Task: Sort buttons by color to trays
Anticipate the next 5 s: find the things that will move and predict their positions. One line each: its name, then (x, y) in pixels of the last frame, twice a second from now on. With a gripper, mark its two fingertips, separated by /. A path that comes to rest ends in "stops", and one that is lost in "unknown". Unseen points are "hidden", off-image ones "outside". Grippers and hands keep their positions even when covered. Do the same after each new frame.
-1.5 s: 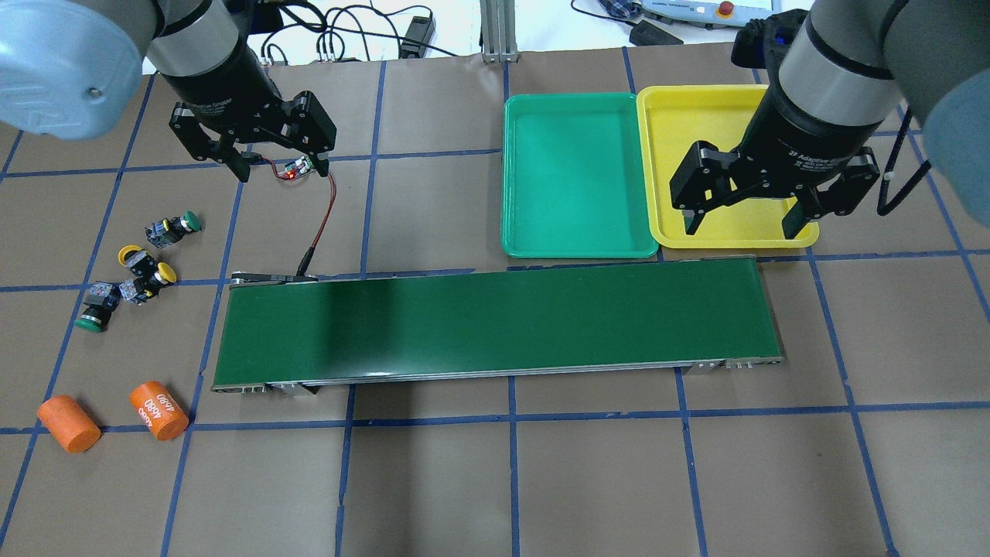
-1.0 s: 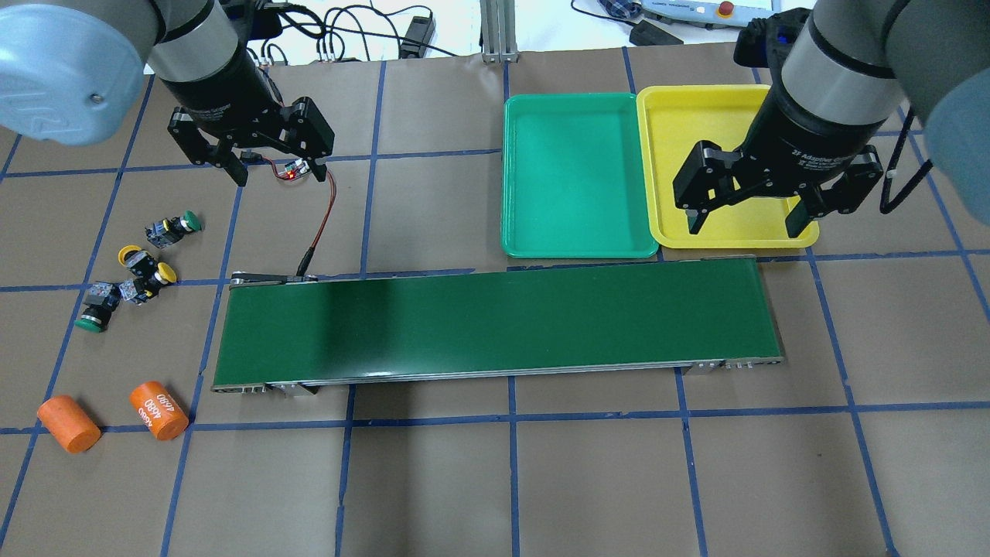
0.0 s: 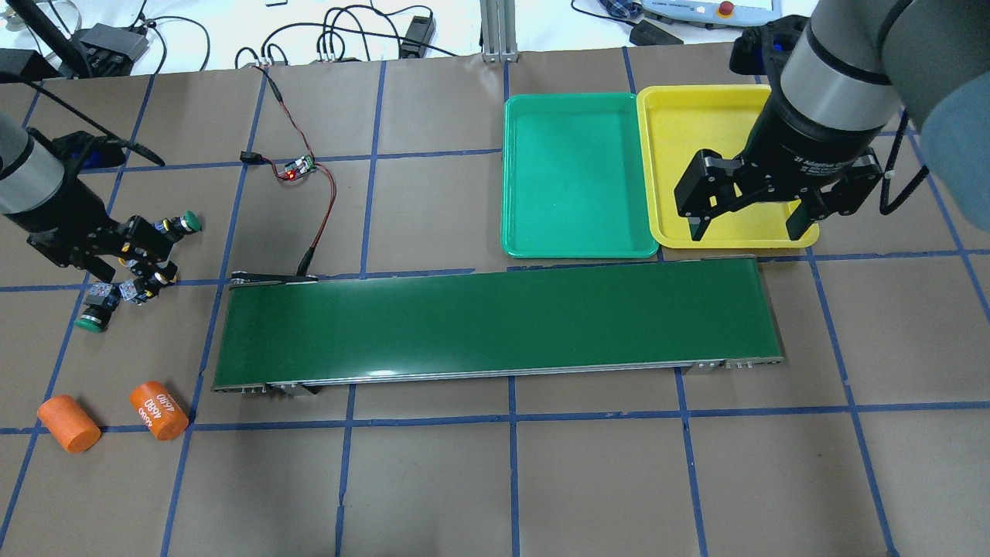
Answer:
orange cylinder labeled 4680: (159, 410) (159, 410) (159, 410) (160, 410) (162, 411) (160, 408) (132, 370) (147, 306) (266, 299) (285, 315) (298, 320)
robot's left gripper: (114, 278)/(172, 275) (101, 342)/(144, 362) (126, 369)/(156, 404) (133, 393)/(163, 427) (141, 399)/(171, 431) (144, 400)/(173, 429) (112, 369)/(148, 396) (124, 297)/(177, 305) (241, 301)/(294, 295) (262, 323)/(314, 318) (240, 318)/(298, 312)
robot's right gripper: (697, 233)/(786, 233) (697, 232)/(785, 232) (695, 234)/(784, 235) (695, 234)/(783, 235) (697, 235)/(786, 235) (695, 233)/(784, 233) (696, 236)/(785, 236) (694, 257)/(780, 257) (692, 248)/(777, 248) (687, 222)/(771, 223) (681, 225)/(763, 226)

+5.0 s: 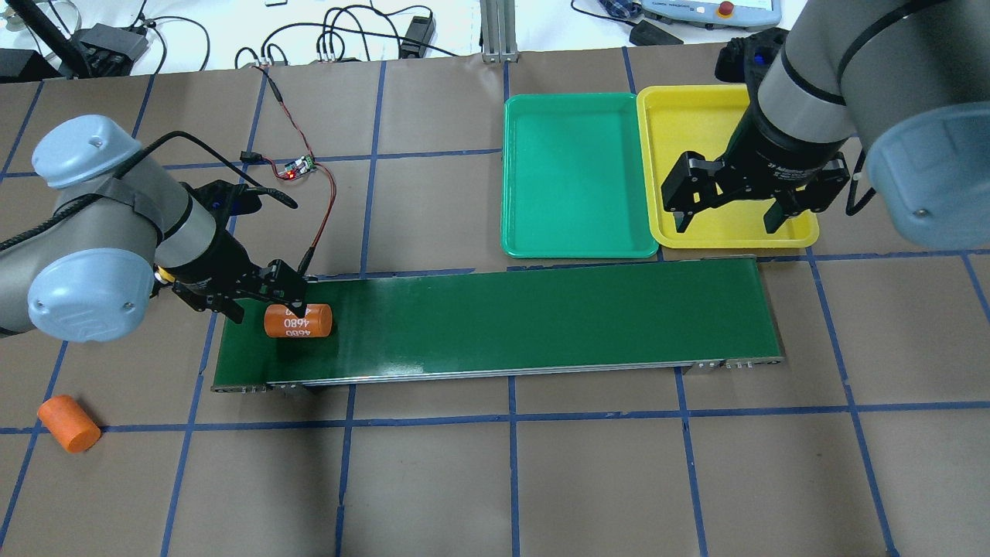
orange cylinder labeled 4680: (297, 320) (312, 320) (327, 319) (341, 318) (356, 318) (370, 316) (383, 316) (396, 315) (410, 314) (424, 314) (438, 313)
plain orange cylinder: (68, 424) (68, 424) (68, 424) (68, 424) (68, 424) (69, 424) (65, 421) (65, 420) (70, 422) (63, 410) (56, 399)
robot's left gripper: (244, 318)/(301, 313) (168, 318)/(225, 310) (39, 366)/(83, 381) (24, 396)/(58, 430) (39, 400)/(70, 435) (48, 402)/(78, 436) (47, 403)/(77, 437) (41, 402)/(70, 435) (46, 407)/(76, 435) (57, 413)/(89, 436) (57, 413)/(88, 435)
robot's right gripper: (682, 225)/(764, 226) (680, 230)/(760, 231) (674, 217)/(751, 218) (673, 222)/(749, 223) (672, 227)/(746, 229) (670, 229)/(746, 233) (670, 232)/(746, 235) (670, 234)/(743, 237) (670, 241)/(741, 245) stops

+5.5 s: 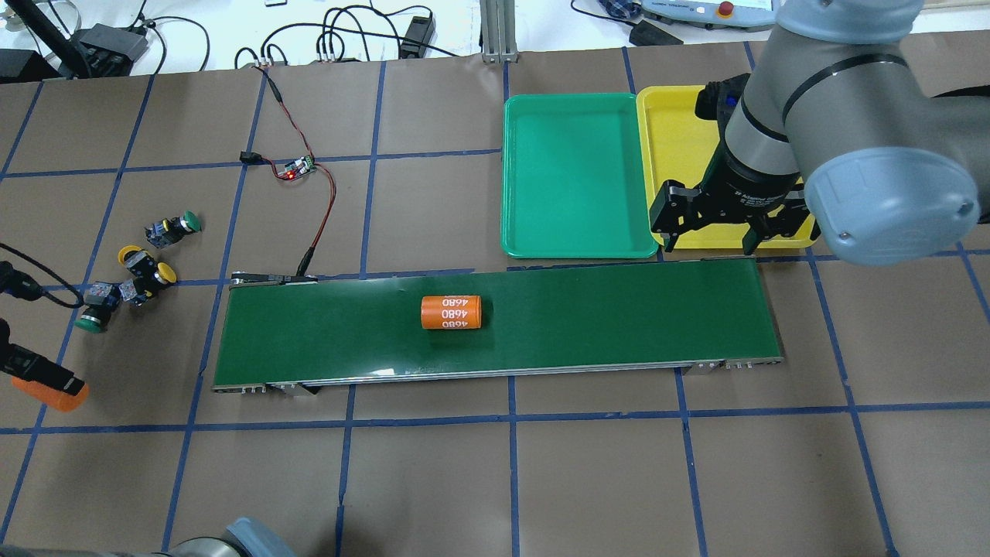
orange cylinder labeled 4680: (452, 313) (466, 311) (480, 311) (495, 310) (510, 308) (525, 308) (539, 307) (554, 306) (569, 305) (585, 304) (600, 304)
plain orange cylinder: (49, 387) (145, 308) (242, 300) (278, 316) (288, 324) (302, 324) (316, 323) (331, 322) (345, 322) (360, 321) (374, 321)
robot's left gripper: (37, 372)/(79, 388) (121, 301)/(176, 298) (228, 299)/(283, 284) (255, 320)/(308, 303) (251, 318)/(306, 300) (178, 268)/(234, 251) (124, 224)/(174, 217) (132, 217)/(169, 232) (143, 225)/(170, 249) (156, 233)/(175, 251) (155, 240)/(167, 245)

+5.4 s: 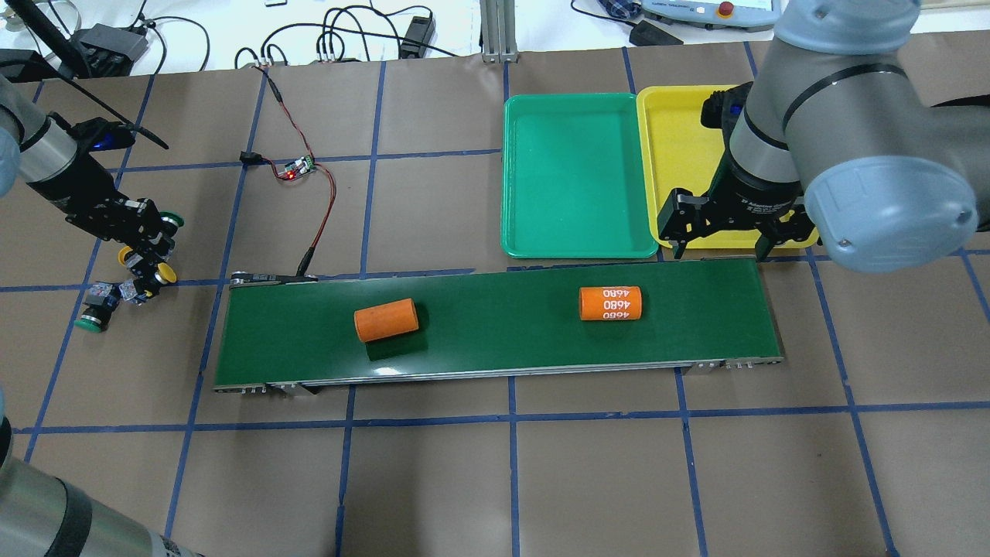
orange cylinder labeled 4680: (611, 303) (625, 302) (639, 301) (654, 300) (668, 300) (681, 299) (694, 298) (709, 297) (723, 296) (737, 296) (751, 294)
plain orange cylinder: (385, 320) (400, 319) (414, 318) (430, 317) (443, 317) (455, 317) (469, 316) (483, 316) (496, 314) (511, 313) (523, 313)
green push button: (161, 234) (200, 274) (250, 304) (286, 315) (294, 324) (309, 326) (322, 325) (335, 325) (349, 325) (362, 324) (376, 322)
robot's left gripper: (150, 254)/(166, 253) (184, 301)/(203, 294) (248, 325)/(268, 319) (276, 330)/(296, 327) (284, 340)/(304, 338) (254, 326)/(305, 319) (173, 276)/(230, 260) (123, 235)/(176, 216) (104, 252)/(152, 225) (112, 265)/(158, 235) (124, 279)/(164, 250)

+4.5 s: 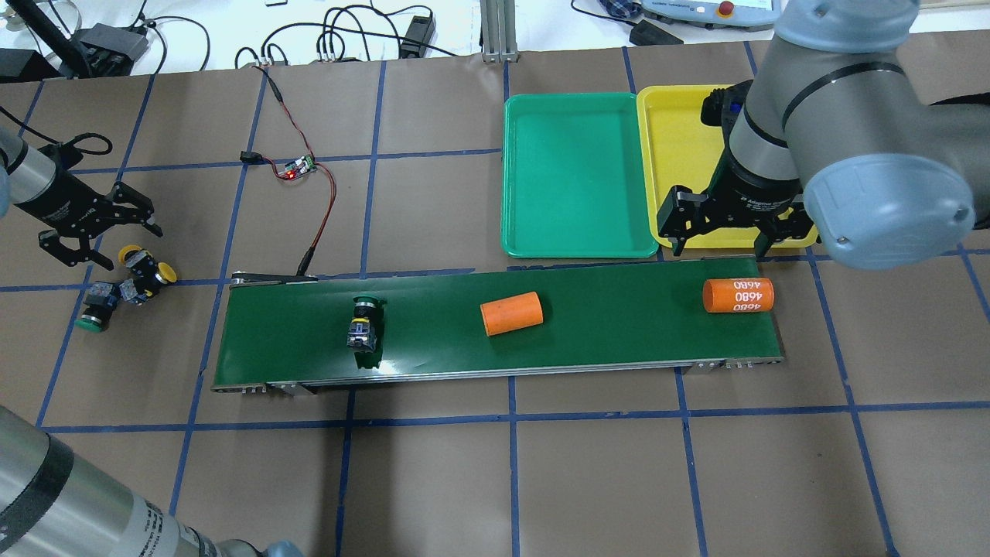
orange cylinder labeled 4680: (738, 296) (752, 294) (768, 295) (802, 328) (820, 361) stops
plain orange cylinder: (512, 313) (525, 313) (538, 312) (551, 311) (563, 311) (577, 310) (591, 308) (605, 308) (620, 307) (634, 306) (649, 305)
green push button: (364, 323) (378, 322) (389, 322) (402, 321) (415, 320) (428, 319) (442, 319) (455, 319) (469, 317) (484, 316) (498, 316)
yellow push button: (141, 266) (141, 266) (134, 265) (137, 277) (183, 308) (230, 317) (259, 322) (283, 320) (297, 319) (311, 319) (325, 319)
robot's left gripper: (113, 266)/(158, 236) (125, 279)/(165, 251) (127, 273)/(148, 259) (129, 291)/(155, 282) (186, 312)/(212, 311) (243, 324)/(267, 327) (257, 326)/(281, 330) (217, 307)/(270, 312) (137, 253)/(184, 265) (112, 259)/(143, 282) (133, 279)/(160, 304)
robot's right gripper: (679, 249)/(755, 251) (687, 244)/(762, 247) (693, 217)/(771, 222) (691, 197)/(770, 202) (690, 200)/(769, 206) (690, 205)/(768, 209) (691, 207)/(770, 211) (693, 208)/(771, 212) (685, 213)/(762, 217) (671, 229)/(745, 234) (622, 233)/(692, 244)

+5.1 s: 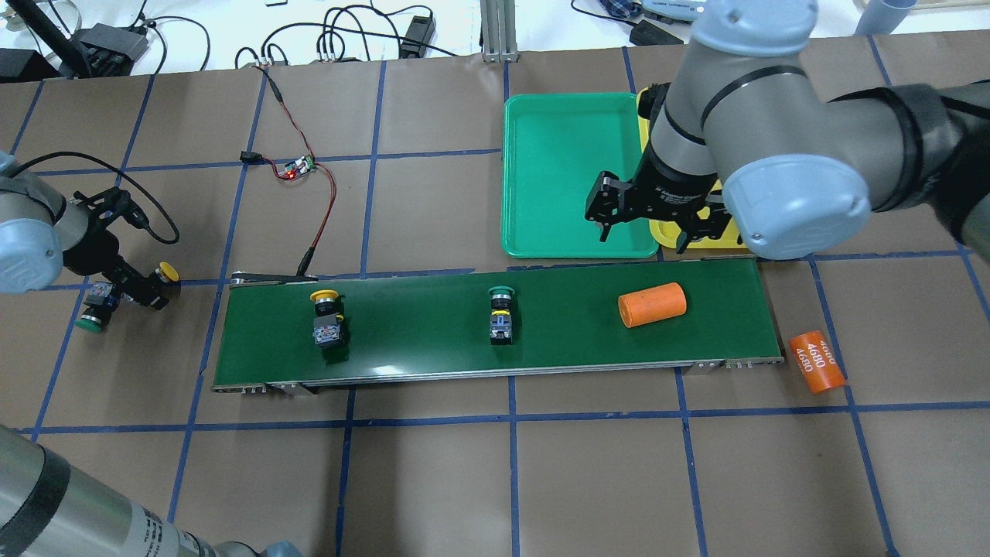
plain orange cylinder: (651, 305) (667, 303) (681, 303) (696, 302) (710, 302) (724, 300) (739, 299) (753, 299) (769, 297) (814, 284) (818, 283)
green push button: (501, 316) (515, 314) (530, 313) (544, 313) (558, 310) (568, 289) (581, 247) (594, 205) (583, 197) stops
yellow push button: (328, 319) (342, 317) (356, 316) (369, 316) (384, 315) (397, 314) (410, 313) (423, 313) (438, 313) (450, 313) (464, 311)
yellow push button: (152, 285) (156, 272) (194, 272) (237, 274) (285, 320) (301, 336) (313, 334) (326, 333) (341, 333) (355, 331) (368, 331)
robot's left gripper: (136, 280)/(162, 305) (151, 271)/(162, 285) (184, 264)/(198, 277) (233, 278)/(257, 275) (278, 331)/(303, 320) (281, 342)/(314, 329) (227, 297)/(285, 279) (121, 284)/(177, 268) (66, 302)/(120, 289) (60, 309)/(114, 304) (86, 313)/(116, 310)
robot's right gripper: (608, 236)/(678, 247) (557, 262)/(623, 275) (521, 285)/(583, 297) (519, 298)/(578, 310) (538, 316)/(572, 322) (560, 292)/(581, 296) (590, 215)/(612, 219) (589, 200)/(608, 202) (572, 183)/(615, 189) (571, 178)/(626, 185) (591, 198)/(657, 204)

